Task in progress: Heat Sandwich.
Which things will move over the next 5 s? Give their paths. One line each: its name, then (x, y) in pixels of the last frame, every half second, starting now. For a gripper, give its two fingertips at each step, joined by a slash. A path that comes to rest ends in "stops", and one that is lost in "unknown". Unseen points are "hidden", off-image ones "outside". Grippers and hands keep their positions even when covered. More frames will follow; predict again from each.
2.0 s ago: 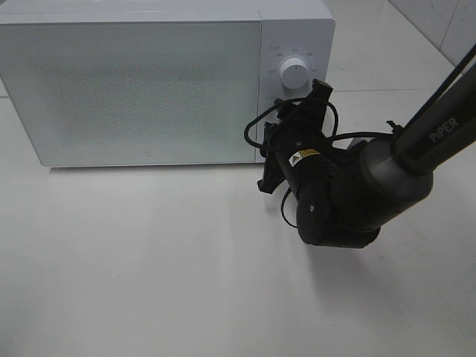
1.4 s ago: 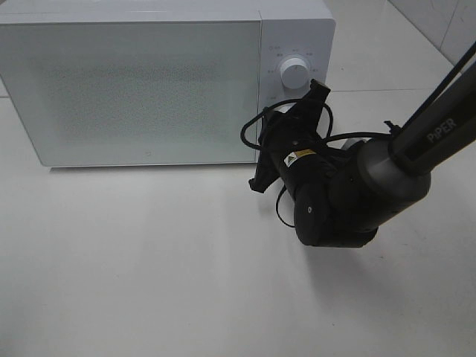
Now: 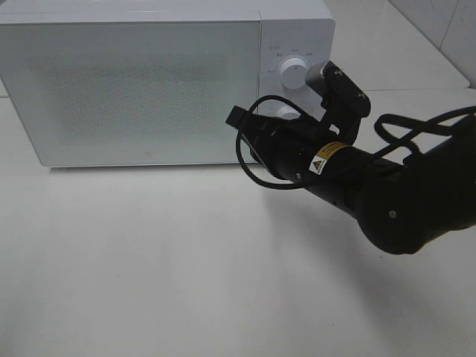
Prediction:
black gripper: (254, 140)/(277, 145) (262, 164)/(278, 171) (368, 176)/(374, 179) (448, 180)/(454, 182) outside outside outside outside outside outside outside

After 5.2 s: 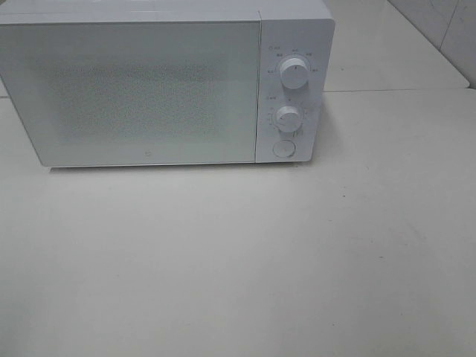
black gripper: outside outside outside outside outside (447, 76)/(449, 80) (413, 96)/(415, 100) (349, 139)/(351, 143) (302, 157)/(304, 161) (279, 152)/(281, 156) (273, 156)/(276, 160)

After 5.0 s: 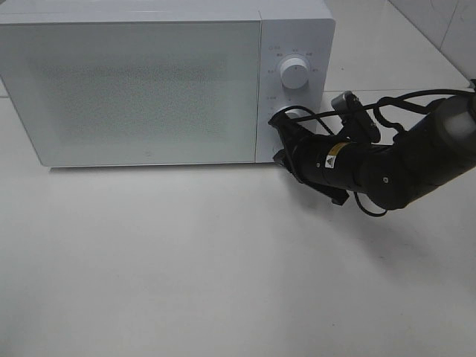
white microwave door: (138, 94) (138, 94) (138, 94) (138, 94) (138, 94) (138, 94) (132, 102) (103, 142) (63, 171) (37, 186) (37, 186)
black gripper: (273, 156)/(276, 160) (277, 151)/(280, 155) (277, 148)/(280, 152) (277, 149)/(280, 153) (277, 149)/(280, 153) (277, 149)/(280, 152) (277, 148)/(280, 152) (277, 147)/(280, 151) (277, 147)/(280, 151) (279, 146)/(282, 150) (284, 144)/(287, 147)

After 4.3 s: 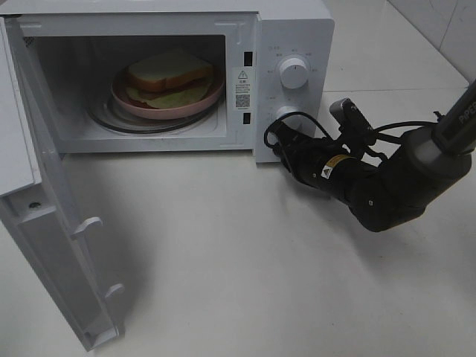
black gripper: (277, 147)/(280, 151) (282, 145)/(285, 148) (287, 142)/(290, 146) (299, 148)/(302, 152) (313, 153)/(316, 157) (334, 156)/(338, 159) (359, 160)/(364, 163) (382, 170)/(388, 173) (374, 194)/(384, 196) (338, 204)/(355, 204) (276, 193)/(312, 198)

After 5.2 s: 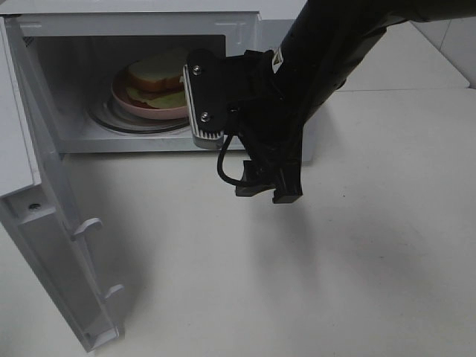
black gripper: (249, 187)/(286, 193) (225, 175)/(257, 179) (202, 163)/(229, 165) (182, 152)/(205, 155) (174, 141)/(195, 145) (178, 126)/(197, 131) (180, 119)/(198, 128) (181, 114)/(197, 126) (179, 112)/(194, 125) (179, 113)/(190, 126) (182, 115)/(187, 125)

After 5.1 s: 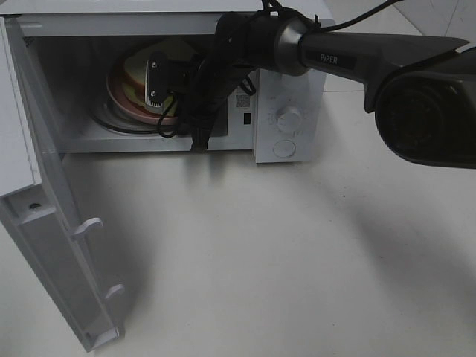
pink plate: (164, 84) (164, 84) (165, 85) (165, 89) (165, 97) (165, 101) (165, 104) (164, 107) (159, 100) (158, 113) (174, 132)
sandwich: (166, 74) (166, 74) (167, 75) (167, 80) (166, 89) (165, 93) (165, 96) (164, 97) (159, 92) (157, 103) (171, 122)
black gripper: (182, 116)/(186, 125) (183, 116)/(186, 125) (183, 117)/(187, 125) (182, 120)/(186, 128) (185, 124)/(189, 132) (186, 129)/(190, 137) (186, 132)/(190, 141) (187, 136)/(190, 144) (182, 132)/(185, 140) (187, 147)/(191, 155) (205, 170)/(210, 178)

